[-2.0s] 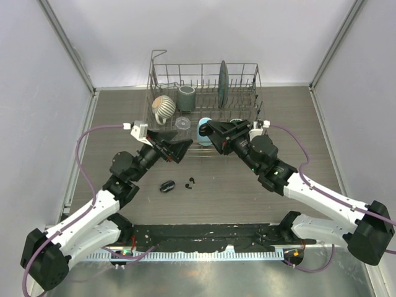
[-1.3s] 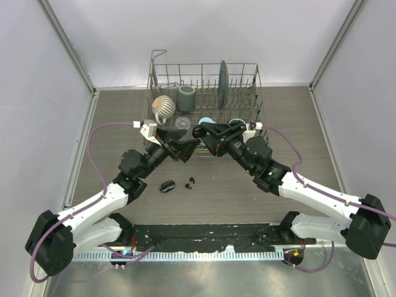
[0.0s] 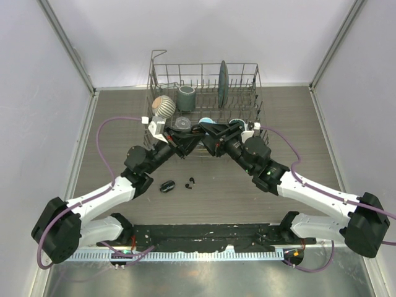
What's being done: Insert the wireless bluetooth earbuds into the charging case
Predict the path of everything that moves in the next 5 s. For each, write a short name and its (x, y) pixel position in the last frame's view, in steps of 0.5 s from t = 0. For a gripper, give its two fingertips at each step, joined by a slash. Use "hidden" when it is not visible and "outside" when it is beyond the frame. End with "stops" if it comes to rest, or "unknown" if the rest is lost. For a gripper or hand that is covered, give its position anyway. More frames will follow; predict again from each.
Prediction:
black charging case with gold rim: (197, 129) (196, 131) (197, 135) (196, 136) (196, 136) (196, 136) (196, 136) (192, 137) (188, 138) stops
robot's left gripper: (201, 131)/(203, 133) (198, 133)/(201, 136) (200, 137)/(202, 140) (198, 137)/(201, 140) (199, 137)/(202, 140) (198, 136)/(202, 140) (199, 136)/(202, 140) (196, 138)/(199, 142) (189, 138)/(192, 142) (189, 139)/(193, 143) (191, 142)/(194, 146)
robot's right gripper: (200, 125)/(198, 134) (203, 125)/(205, 135) (193, 131)/(195, 142) (194, 131)/(195, 141) (194, 131)/(195, 142) (194, 131)/(195, 142) (194, 132)/(195, 142) (194, 128)/(199, 136) (193, 134)/(202, 136) (192, 139)/(200, 140) (192, 136)/(197, 138)

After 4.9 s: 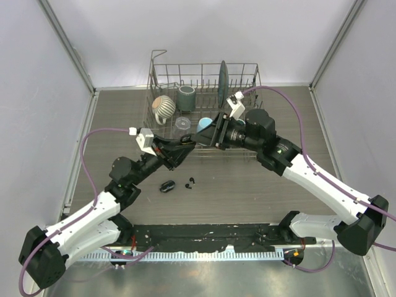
black charging case with gold rim: (187, 139) (187, 141) (182, 139) (181, 137) stops
robot's left gripper: (190, 141)/(193, 145) (190, 143)/(193, 148) (183, 141)/(187, 145) (184, 139)/(187, 144) stops
robot's right gripper: (192, 137)/(198, 139) (190, 131)/(197, 135) (192, 128)/(198, 134) (187, 134)/(192, 143) (182, 139)/(184, 144) stops

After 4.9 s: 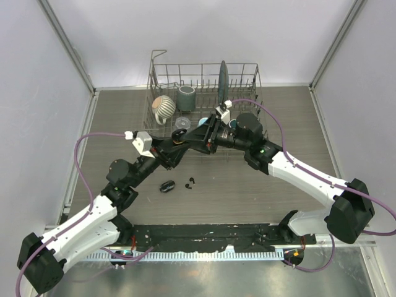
black charging case with gold rim: (179, 136) (179, 137) (179, 136) (180, 137) (180, 137) (176, 141) (169, 145) (162, 150) stops
robot's left gripper: (182, 137)/(189, 144) (182, 136)/(190, 144) (184, 138)/(189, 143) (184, 137)/(190, 144) (185, 138)/(189, 142) (182, 142)/(186, 146) (172, 146)/(176, 151) (164, 149)/(168, 154) stops
robot's right gripper: (182, 139)/(184, 144) (182, 140)/(184, 145) (182, 139)/(184, 144) (182, 139)/(185, 144) (182, 139)/(185, 144) (181, 139)/(185, 147) (192, 141)/(198, 146) (202, 178)/(206, 179) (197, 185)/(207, 183) (191, 181)/(198, 179) (189, 180)/(195, 178)

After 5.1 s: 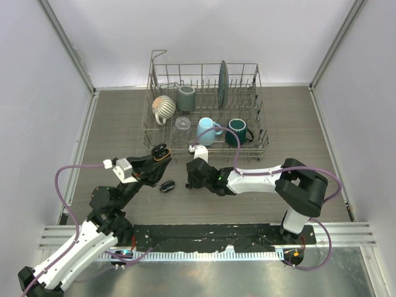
robot's right gripper: (189, 179)/(195, 178) (189, 177)/(194, 175) (189, 179)/(194, 178) (190, 179)/(195, 178) (190, 179)/(194, 177) (190, 179)/(194, 177) (205, 185)/(208, 184) (220, 196)/(224, 195) (214, 195)/(223, 193) (214, 195)/(222, 194) (214, 195)/(220, 194)

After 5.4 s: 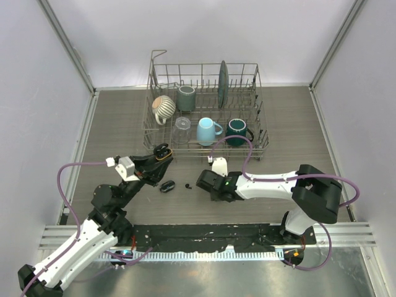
black charging case with gold rim: (163, 152) (164, 152) (172, 152) (174, 150) (174, 150) (173, 150) (173, 149) (173, 148) (172, 148) stops
robot's left gripper: (168, 152)/(172, 156) (169, 152)/(173, 156) (176, 153)/(180, 157) (179, 151)/(182, 156) (179, 150)/(183, 155) (179, 150)/(182, 155) (178, 150)/(182, 155) (177, 149)/(181, 154) (177, 149)/(181, 153) (174, 147)/(178, 152) (174, 147)/(178, 152)
robot's right gripper: (215, 194)/(219, 194) (214, 176)/(218, 175) (197, 140)/(201, 138) (181, 139)/(185, 137) (176, 144)/(180, 141) (177, 144)/(181, 141) (176, 144)/(181, 141) (176, 145)/(180, 142) (176, 148)/(180, 145) (167, 150)/(183, 140) (176, 133)/(191, 131)

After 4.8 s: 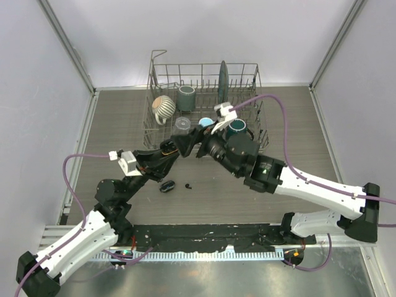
black charging case with gold rim: (169, 147) (169, 147) (168, 147) (169, 147) (169, 148) (165, 150) (158, 155) (152, 157) stops
robot's left gripper: (174, 147)/(178, 152) (173, 147)/(177, 151) (174, 147)/(178, 152) (175, 148)/(179, 152) (176, 148)/(179, 152) (176, 148)/(180, 153) (164, 153)/(168, 158) (157, 156)/(162, 160) stops
robot's right gripper: (173, 135)/(190, 130) (170, 142)/(184, 140) (166, 150)/(178, 149) (167, 151)/(175, 149) (168, 151)/(176, 149) (166, 152)/(180, 146) (180, 146)/(195, 141) (192, 184)/(202, 179) (185, 197)/(195, 189) (184, 196)/(192, 187) (181, 191)/(189, 182)

